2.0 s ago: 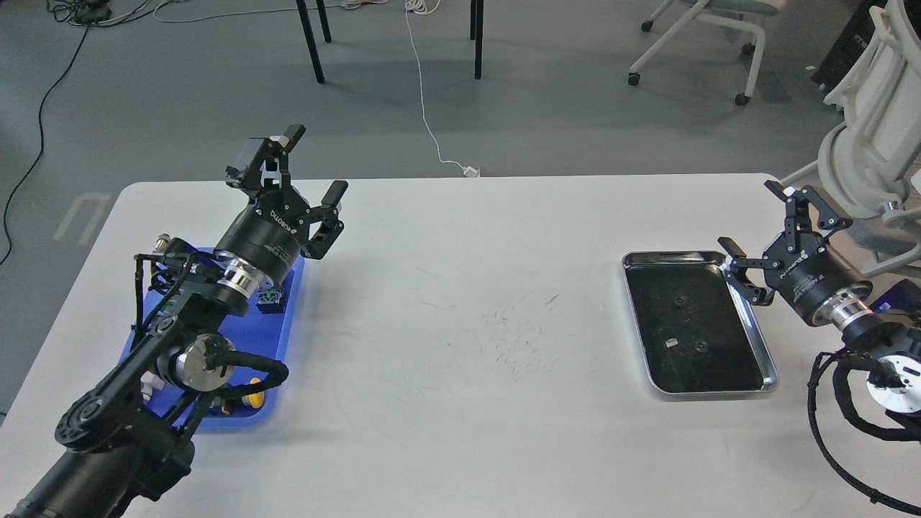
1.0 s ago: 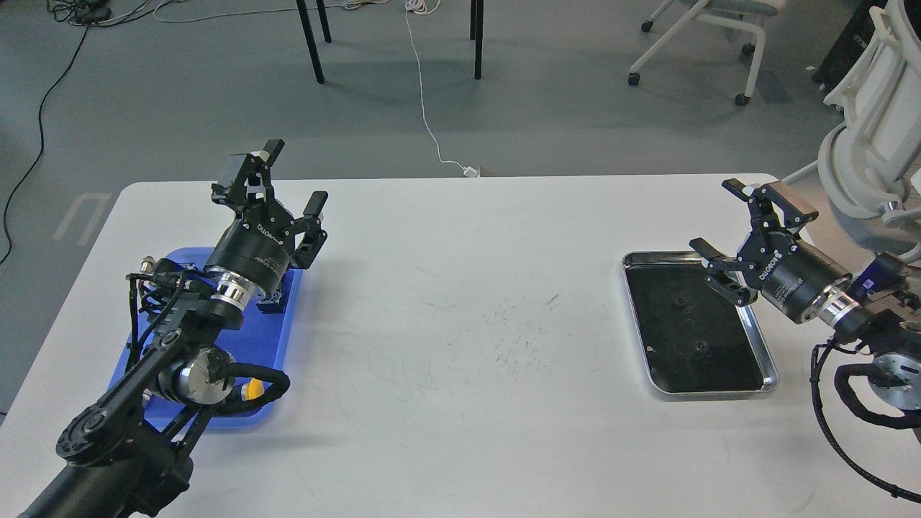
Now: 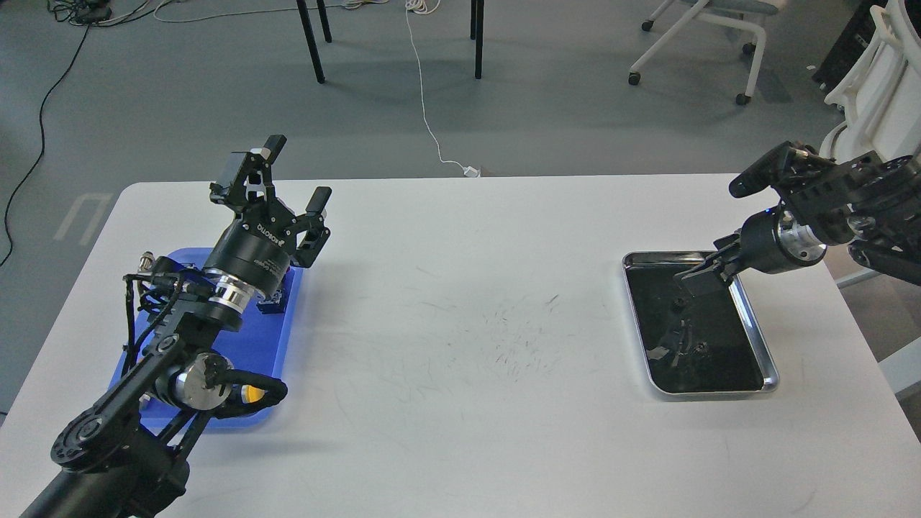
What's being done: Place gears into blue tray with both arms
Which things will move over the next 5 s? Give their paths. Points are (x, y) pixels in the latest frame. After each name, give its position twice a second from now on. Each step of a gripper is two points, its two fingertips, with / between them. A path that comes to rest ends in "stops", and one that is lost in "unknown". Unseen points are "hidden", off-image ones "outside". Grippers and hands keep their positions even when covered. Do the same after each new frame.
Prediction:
small black gear: (681, 301) hidden (681, 301) (681, 301) (681, 301) (681, 301) (576, 270) (476, 301) (475, 324) (482, 339) (484, 341)
robot's left gripper: (279, 141)/(324, 187) (273, 135)/(318, 183) (275, 136)/(320, 183) (278, 136)/(322, 183) (277, 135)/(322, 182) (278, 136)/(323, 183) (277, 133)/(321, 181) (243, 124)/(289, 171) (231, 122)/(281, 170) stops
robot's right gripper: (682, 282)/(718, 251) (653, 314)/(677, 291) (669, 308)/(687, 290) (671, 308)/(689, 291) (670, 314)/(687, 298) (678, 310)/(683, 305) (633, 227)/(639, 221) (464, 308)/(469, 302) (469, 326)/(475, 320) (472, 349)/(489, 328) (469, 292)/(504, 264)

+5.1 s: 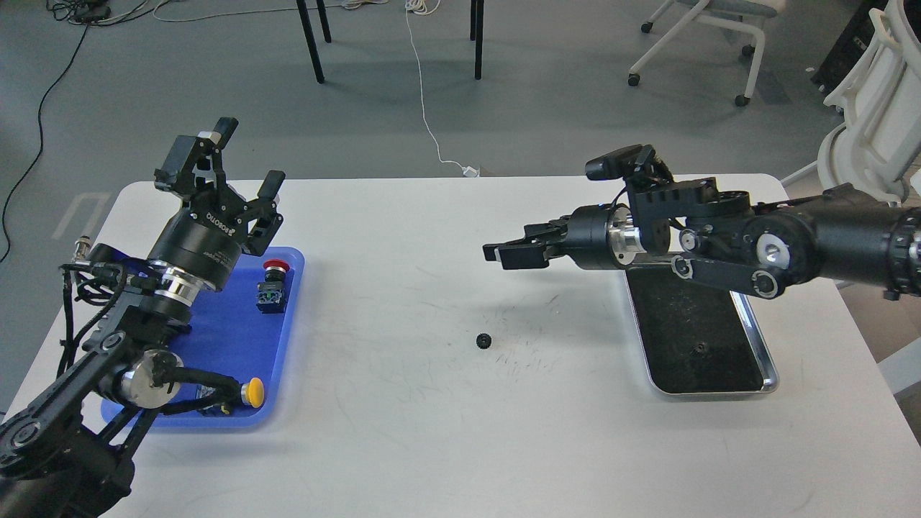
small black gear: (484, 341) (484, 341) (484, 341) hidden hidden hidden hidden hidden hidden hidden (213, 325)
robot's left gripper: (229, 123)/(277, 171) (307, 124)/(334, 171) (572, 317)/(542, 272) (540, 351)/(526, 305) (497, 360)/(485, 326) (490, 350)/(489, 345) (457, 295)/(455, 289) (273, 320)/(269, 315) (234, 330)/(229, 324) (231, 325)/(216, 309) (246, 271)/(207, 243)
robot's right gripper: (488, 255)/(526, 237) (687, 137)/(664, 189) (770, 217)/(714, 259) (786, 221)/(730, 265) stops

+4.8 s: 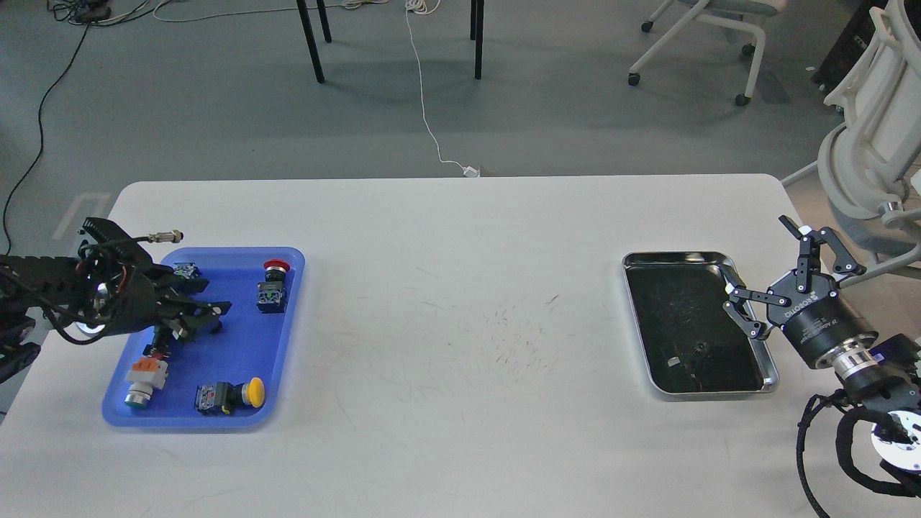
small black gear: (701, 347) (701, 347) (701, 347) (701, 347) hidden hidden hidden hidden hidden hidden (450, 367)
robot's left gripper: (231, 313)/(196, 281) (309, 170)/(285, 185) (263, 119)/(291, 166) (253, 132)/(290, 181) stops
robot's right gripper: (782, 218)/(727, 262) (775, 215)/(725, 263) (716, 253)/(738, 281) (708, 331)/(748, 309) (689, 345)/(711, 324) (685, 360)/(703, 342) (689, 358)/(699, 349) (692, 350)/(700, 343) (604, 282)/(612, 275) (480, 346)/(488, 338) (450, 372)/(458, 363)

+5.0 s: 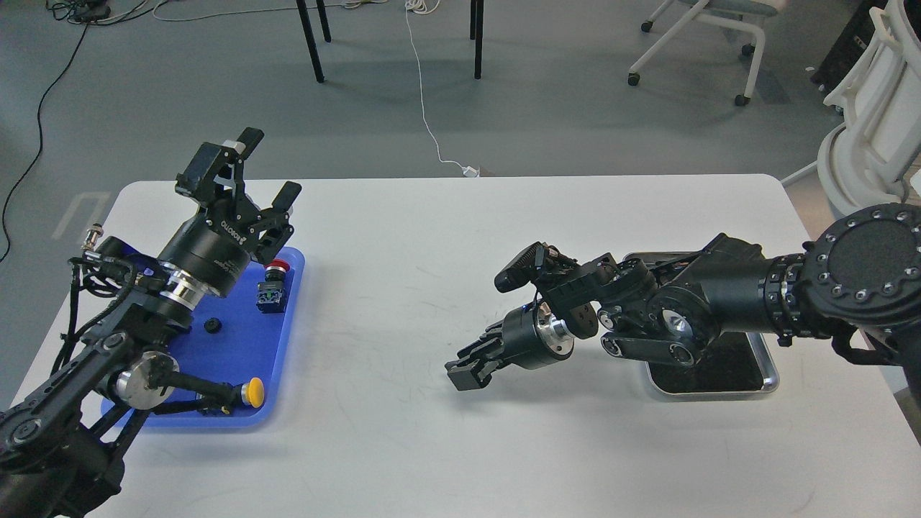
small black gear: (450, 367) (450, 364) (450, 367) (450, 367) hidden hidden (450, 367) (449, 367) hidden hidden (227, 358)
robot's left gripper: (254, 134)/(293, 183) (252, 133)/(291, 182) (237, 123)/(275, 172) (426, 196)/(413, 210) (499, 357)/(484, 300) (469, 383)/(461, 348) (458, 386)/(450, 356) (454, 374)/(452, 368) (380, 312)/(377, 304) (224, 348)/(219, 340) (231, 358)/(218, 339)
robot's right gripper: (450, 373)/(458, 363) (445, 371)/(473, 342) (533, 239)/(568, 242) (729, 125)/(685, 177) (778, 196)/(722, 238) (779, 203)/(724, 245) (779, 204)/(723, 246) (778, 204)/(723, 246) (776, 198)/(720, 240) stops

